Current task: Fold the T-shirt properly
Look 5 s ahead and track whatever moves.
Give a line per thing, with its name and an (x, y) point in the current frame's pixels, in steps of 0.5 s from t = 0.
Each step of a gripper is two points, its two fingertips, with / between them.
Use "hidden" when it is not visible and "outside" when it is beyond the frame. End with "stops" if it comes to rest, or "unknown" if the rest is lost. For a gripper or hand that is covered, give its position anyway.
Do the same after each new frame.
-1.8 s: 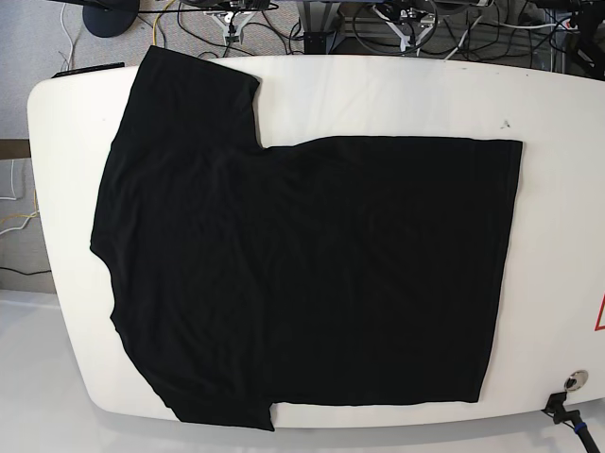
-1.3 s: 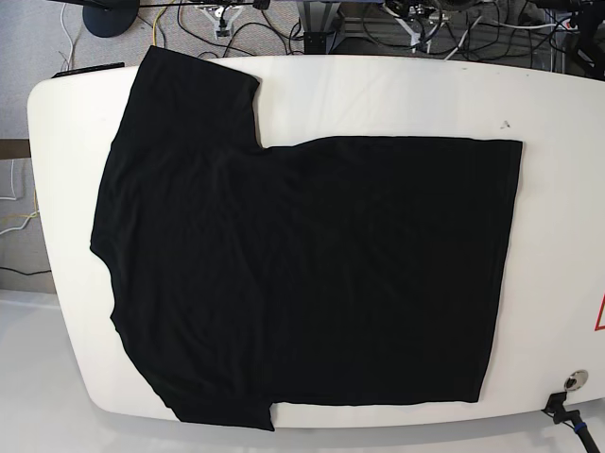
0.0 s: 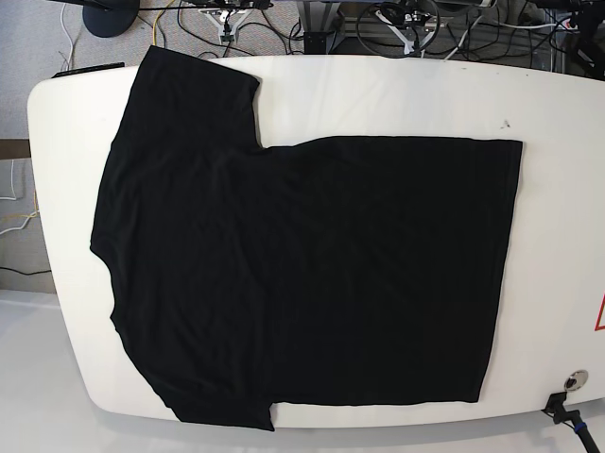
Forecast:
robot's left gripper: (402, 28)/(402, 28) (402, 28)/(402, 28) (400, 31)/(400, 31) (400, 31)/(400, 31) (400, 32)/(399, 32) (407, 30)/(406, 30) (431, 1)/(431, 1) (470, 3)/(469, 3) (475, 12)/(474, 12) (501, 64)/(500, 64) (497, 97)/(494, 95)
robot's right gripper: (237, 9)/(236, 9) (236, 8)/(235, 8) (236, 9)/(235, 9) (236, 8)/(235, 8) (234, 10)/(234, 10) (229, 6)/(229, 6) outside outside outside (118, 42)/(117, 42) (105, 96)/(102, 96)

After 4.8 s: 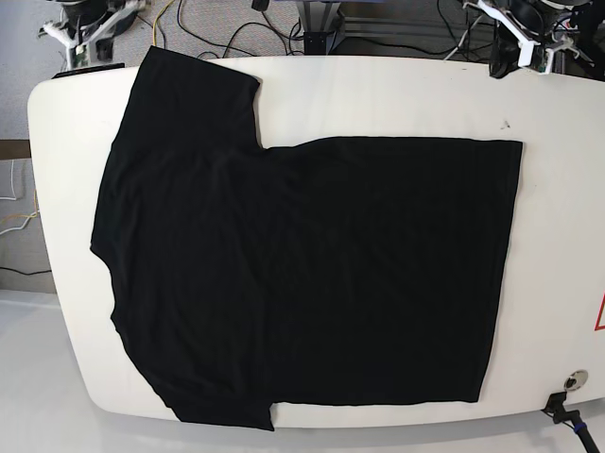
robot's left gripper: (495, 79)/(495, 79) (509, 114)/(492, 107) (511, 116)/(495, 111) (516, 120)/(498, 114) (539, 141)/(518, 138) (549, 150)/(531, 149) (551, 149)/(534, 151) (550, 150)/(533, 151) (550, 150)/(533, 152) (541, 161)/(524, 163) (536, 148)/(529, 150)
robot's right gripper: (107, 65)/(107, 65) (96, 119)/(87, 118) (103, 128)/(87, 125) (107, 136)/(94, 131) (113, 127)/(99, 123) (119, 121)/(105, 118) (126, 118)/(111, 115) (139, 129)/(125, 126) (155, 138)/(146, 137) (151, 137)/(150, 137) (154, 136)/(153, 136)

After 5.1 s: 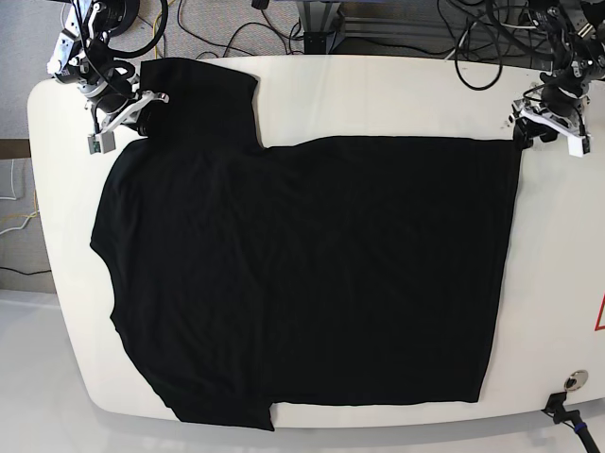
black T-shirt: (297, 257) (297, 257) (297, 257) (297, 257) (296, 257) (296, 258) (296, 258) (296, 258) (294, 251) (285, 227) (280, 214)
robot's left gripper: (544, 147)/(524, 152) (550, 162)/(538, 167) (536, 151)/(522, 157) (506, 151)/(491, 155) (495, 160)/(481, 165) (514, 167)/(503, 174) (514, 171)/(504, 179) (501, 172)/(501, 172) (509, 170)/(509, 170) (531, 148)/(530, 148) (530, 135)/(522, 137)
robot's right gripper: (154, 136)/(153, 136) (154, 136)/(153, 136) (156, 138)/(155, 138) (157, 138)/(156, 138) (156, 138)/(155, 138) (155, 139)/(155, 139) (155, 140)/(154, 140) (156, 140)/(155, 140) (134, 139)/(133, 139) (104, 119)/(103, 119) (100, 118)/(99, 118)

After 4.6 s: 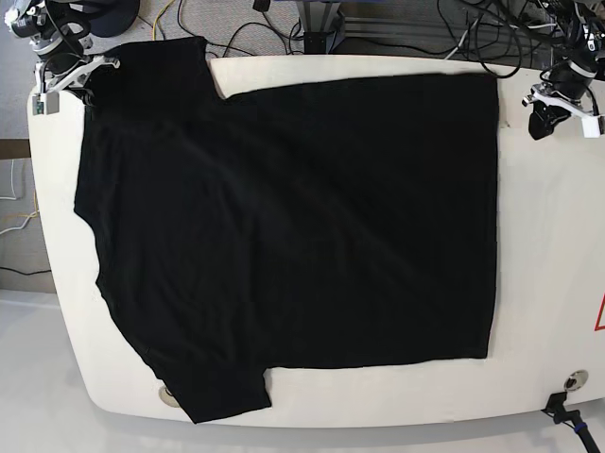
robot's left gripper: (536, 143)/(536, 143) (524, 136)/(516, 137) (530, 130)/(522, 130) (534, 118)/(510, 117) (516, 81)/(492, 81) (510, 69)/(487, 69) (502, 72)/(479, 72) (500, 72)/(476, 70) (502, 84)/(477, 80) (507, 84)/(483, 82) (486, 88)/(462, 85)
robot's right gripper: (101, 111)/(100, 111) (100, 120)/(99, 120) (104, 127)/(103, 127) (104, 130)/(103, 130) stops

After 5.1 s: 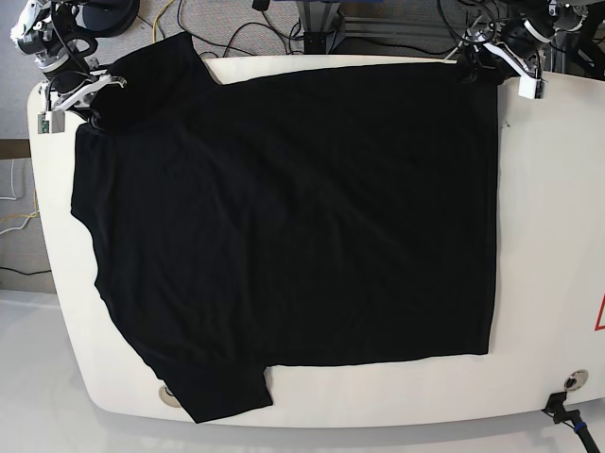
black T-shirt: (279, 212) (279, 212) (288, 208) (295, 222) (300, 235) (304, 249) stops
robot's left gripper: (486, 88)/(462, 85) (475, 87)/(474, 87) (483, 72)/(483, 72) (510, 143)/(509, 143) (501, 202)/(500, 202) (516, 199)/(515, 199) (515, 216)/(514, 216) (587, 231)/(554, 224) (545, 195)/(510, 181) (544, 192)/(511, 182) (521, 179)/(490, 170)
robot's right gripper: (105, 134)/(103, 134) (104, 136)/(103, 136) (127, 110)/(126, 110) (109, 138)/(108, 138) (127, 209)/(127, 209) (127, 237)/(127, 237) (129, 245)/(128, 244) (123, 236)/(87, 235) (115, 191)/(82, 188) (115, 184)/(99, 182) (115, 184)/(101, 183)

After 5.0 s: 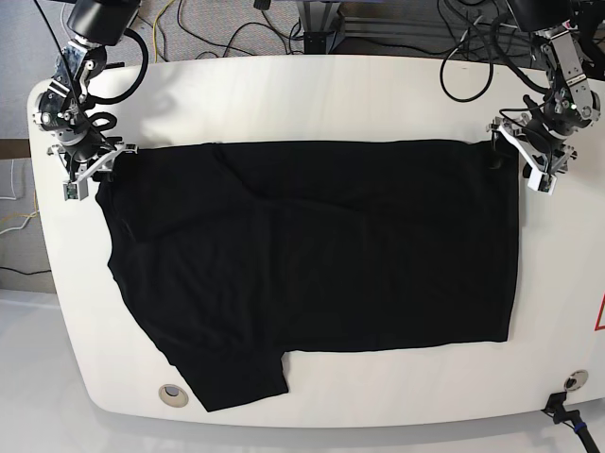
black T-shirt: (303, 252) (306, 249) (322, 199) (320, 194) (318, 188) stops
robot's left gripper: (521, 179)/(490, 170) (506, 166)/(504, 165) (528, 114)/(525, 113) (526, 109)/(524, 108) (561, 148)/(532, 133) (568, 240)/(538, 230) (545, 286)/(519, 283) (537, 281)/(512, 280) (555, 273)/(530, 272) (552, 267)/(528, 269) (537, 269)/(513, 273)
robot's right gripper: (115, 184)/(101, 183) (114, 181)/(111, 181) (130, 127)/(127, 127) (124, 112)/(121, 112) (125, 133)/(93, 136) (134, 229)/(102, 229) (159, 306)/(132, 303) (166, 289)/(140, 284) (189, 290)/(165, 286) (181, 286)/(178, 285) (181, 285)/(178, 285)

